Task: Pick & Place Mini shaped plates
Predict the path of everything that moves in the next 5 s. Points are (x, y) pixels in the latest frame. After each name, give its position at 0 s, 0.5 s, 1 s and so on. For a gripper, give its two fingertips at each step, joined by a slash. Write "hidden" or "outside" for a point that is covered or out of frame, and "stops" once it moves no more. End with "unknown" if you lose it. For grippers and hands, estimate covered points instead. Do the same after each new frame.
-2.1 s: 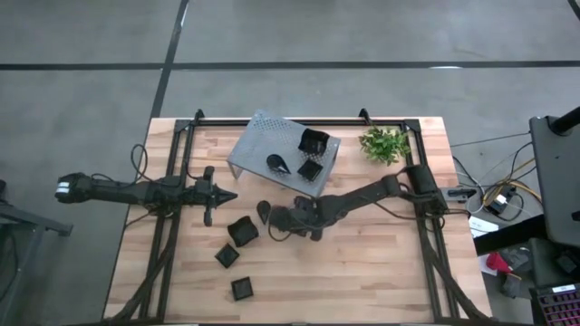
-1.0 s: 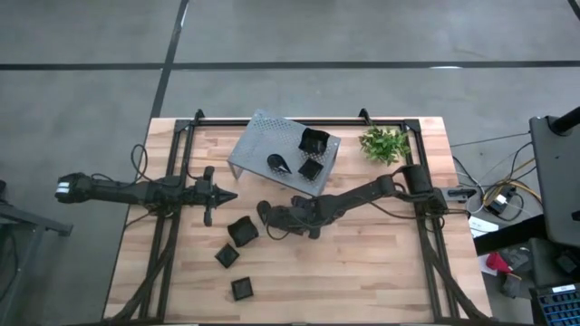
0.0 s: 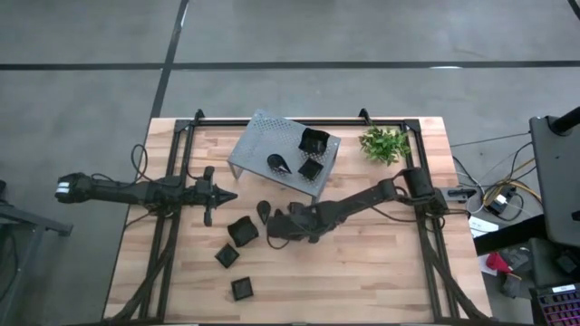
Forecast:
black teardrop mini plate: (275, 225) (271, 221) (269, 208) (275, 171) (276, 166) stops
robot's right gripper: (279, 234)/(279, 235) (277, 257)/(277, 257) (277, 221)/(277, 221) (280, 186)/(280, 187) (281, 182)/(282, 182) (281, 178)/(281, 179) (280, 176)/(282, 177) (274, 174)/(277, 176) (272, 203)/(272, 203) (280, 225)/(280, 225) (309, 221)/(309, 221)

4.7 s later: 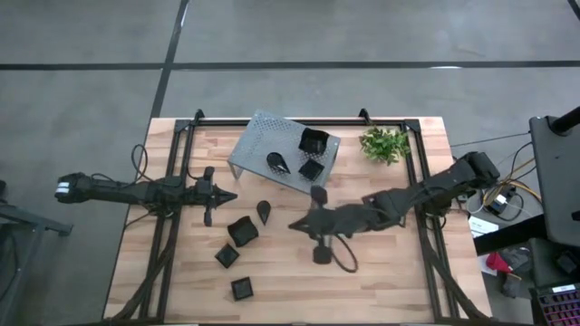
black wavy square plate: (243, 231) (243, 231) (243, 231) (243, 231) (243, 231) (243, 231) (243, 231) (244, 231) (244, 231) (247, 232) (264, 208)
robot's left gripper: (236, 197)/(236, 197) (236, 197)/(236, 197) (236, 197)/(236, 197) (235, 184)/(235, 184) (237, 190)/(237, 192) (240, 209)/(243, 215) (254, 235)/(256, 242) (251, 242)/(254, 249) (251, 243)/(252, 247) (251, 244)/(251, 244) (261, 230)/(261, 230)
robot's right gripper: (289, 226)/(289, 226) (327, 216)/(327, 216) (355, 202)/(355, 202) (367, 193)/(367, 193) stops

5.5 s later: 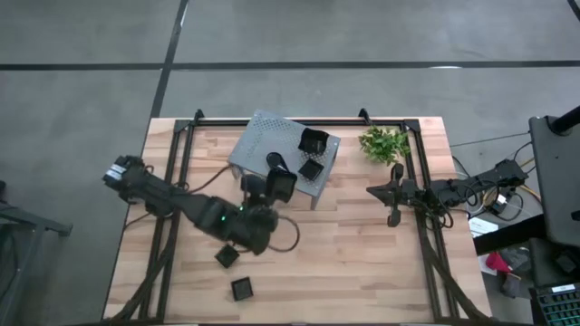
black wavy square plate: (281, 185) (300, 155) (312, 137) (314, 134) (313, 137) stops
robot's left gripper: (274, 197)/(274, 197) (292, 170)/(292, 170) (300, 145)/(300, 145) (305, 141)/(305, 141) (304, 141)/(304, 141) (303, 140)/(303, 144) (296, 145)/(297, 154) (282, 185)/(282, 193) (266, 208)/(265, 216) (242, 248)/(241, 255) (226, 268)/(225, 273)

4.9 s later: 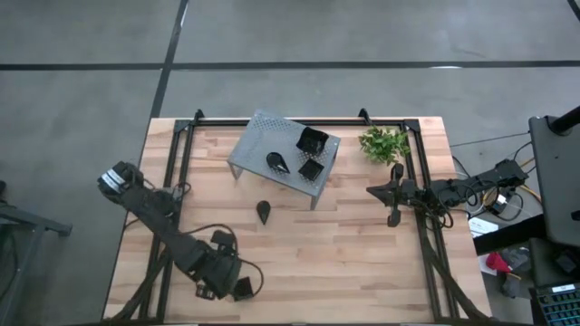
black square mini plate: (227, 255) (227, 255) (227, 255) (227, 255) (227, 254) (237, 246) (262, 216) (286, 187) (307, 173) (311, 170) (311, 169)
robot's left gripper: (228, 267)/(226, 273) (223, 265)/(222, 270) (224, 264)/(223, 269) (225, 262)/(223, 267) (225, 265)/(225, 266) (233, 256)/(233, 256) (260, 225)/(260, 225) (277, 193)/(277, 193) (299, 174)/(299, 174) (301, 166)/(301, 166) (303, 170)/(303, 170)

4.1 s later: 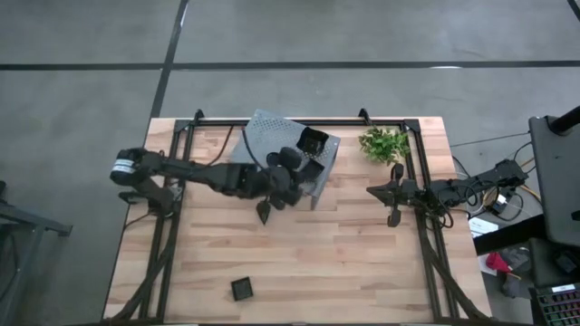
robot's left gripper: (302, 172)/(302, 172) (303, 168)/(303, 168) (304, 170)/(304, 170) (303, 167)/(303, 167) (304, 168)/(303, 169) (302, 164)/(301, 169) (292, 203)/(291, 209) (271, 260)/(270, 266) (255, 292)/(254, 298) (243, 299)/(242, 305) (251, 305)/(250, 311)

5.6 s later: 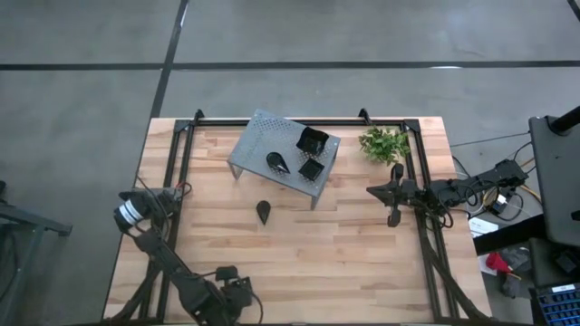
black square mini plate: (242, 289) (241, 283) (242, 265) (269, 228) (296, 191) (311, 168) stops
robot's left gripper: (244, 302)/(244, 308) (240, 294)/(241, 298) (240, 275)/(240, 275) (265, 223)/(265, 223) (289, 186)/(289, 186) (301, 170)/(301, 170) (304, 169)/(304, 169) (304, 170)/(304, 170) (303, 166)/(301, 171) (282, 194)/(280, 199) (258, 213)/(256, 217)

